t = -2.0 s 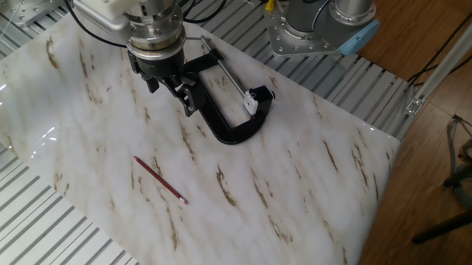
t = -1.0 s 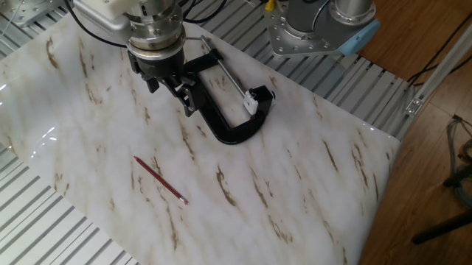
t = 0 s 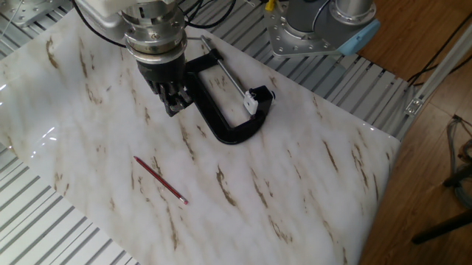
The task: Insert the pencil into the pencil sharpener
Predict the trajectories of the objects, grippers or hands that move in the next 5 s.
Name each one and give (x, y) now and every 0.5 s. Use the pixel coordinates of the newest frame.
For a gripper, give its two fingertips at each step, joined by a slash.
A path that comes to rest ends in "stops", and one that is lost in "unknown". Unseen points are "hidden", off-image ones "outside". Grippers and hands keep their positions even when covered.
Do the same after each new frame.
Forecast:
gripper: (174, 112)/(174, 112) (171, 110)/(171, 109) (170, 123)/(170, 122) (183, 130)/(182, 130) (191, 130)/(191, 130) (190, 129)/(190, 129) (193, 128)/(190, 127) (193, 125)/(175, 124) (190, 146)/(165, 151) (184, 159)/(159, 165) (183, 164)/(157, 171)

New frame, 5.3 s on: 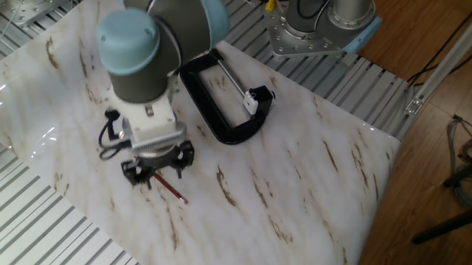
gripper: (180, 176)/(153, 186) (175, 193)/(149, 205) (174, 195)/(150, 208) (178, 191)/(156, 203) (181, 190)/(161, 201) (181, 191)/(163, 200) (182, 191)/(164, 200) (181, 193)/(168, 200) (175, 196)/(174, 196) (171, 194)/(170, 194) (149, 184)/(149, 184)

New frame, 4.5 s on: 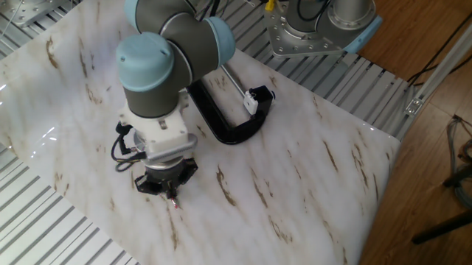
red pencil: (162, 177) (155, 174) (149, 171) (148, 165) (156, 156) (165, 146) (173, 134) (180, 123) (189, 111) stops
gripper: (172, 194)/(171, 195) (151, 184)/(150, 185) (138, 187)/(137, 187) (133, 188)/(133, 187) (142, 172)/(142, 172) (151, 160)/(151, 160) (152, 157)/(152, 157) (165, 134)/(165, 134) (172, 125)/(171, 124) (172, 122)/(172, 121) (173, 121)/(173, 121)

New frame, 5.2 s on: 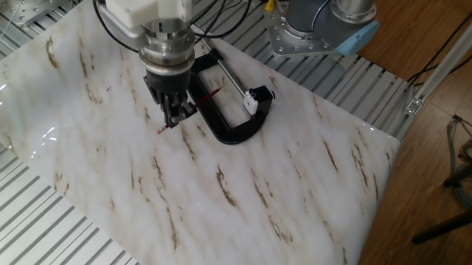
red pencil: (190, 110) (188, 125) (195, 136) (201, 133) (204, 129) (204, 127) (209, 119) (209, 117) (209, 122) (211, 123) (213, 123)
gripper: (173, 123)/(173, 123) (172, 138)/(172, 138) (179, 151)/(179, 150) (183, 145)/(183, 145) (187, 141)/(186, 140) (189, 139)/(188, 138) (193, 131)/(193, 131) (194, 129)/(194, 129) (194, 135)/(193, 135) (195, 140)/(195, 140) (197, 138)/(197, 138)

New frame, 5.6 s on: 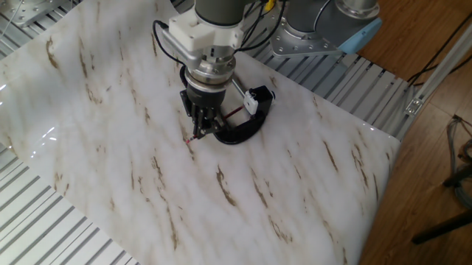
red pencil: (215, 124) (218, 122) (221, 120) (224, 118) (225, 118) (226, 117) (227, 117) (228, 116) (229, 116) stops
gripper: (200, 135)/(200, 135) (203, 133)/(202, 133) (205, 132)/(205, 131) (207, 130)/(207, 130) (207, 130)/(207, 130) (210, 130)/(209, 129) (212, 128)/(212, 127) (214, 125)/(214, 125) (216, 125)/(216, 125) (219, 126)/(218, 126) (222, 124)/(222, 124)

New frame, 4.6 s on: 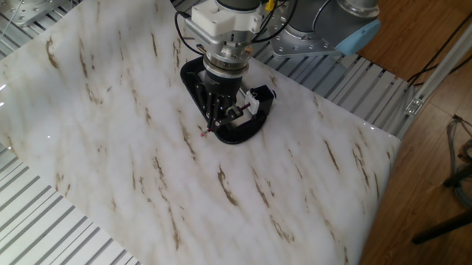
red pencil: (231, 116) (233, 115) (235, 113) (237, 111) (239, 109) (241, 106) stops
black and white pencil sharpener: (260, 99) (261, 98) (263, 96) (264, 95) (265, 94) (266, 92) stops
gripper: (220, 126)/(220, 125) (223, 124)/(222, 124) (225, 121)/(224, 121) (227, 120)/(227, 120) (228, 117)/(228, 117) (231, 114)/(230, 114) (231, 113)/(231, 113) (232, 113)/(232, 112) (235, 115)/(230, 111) (242, 117)/(231, 108) (246, 115)/(233, 106)

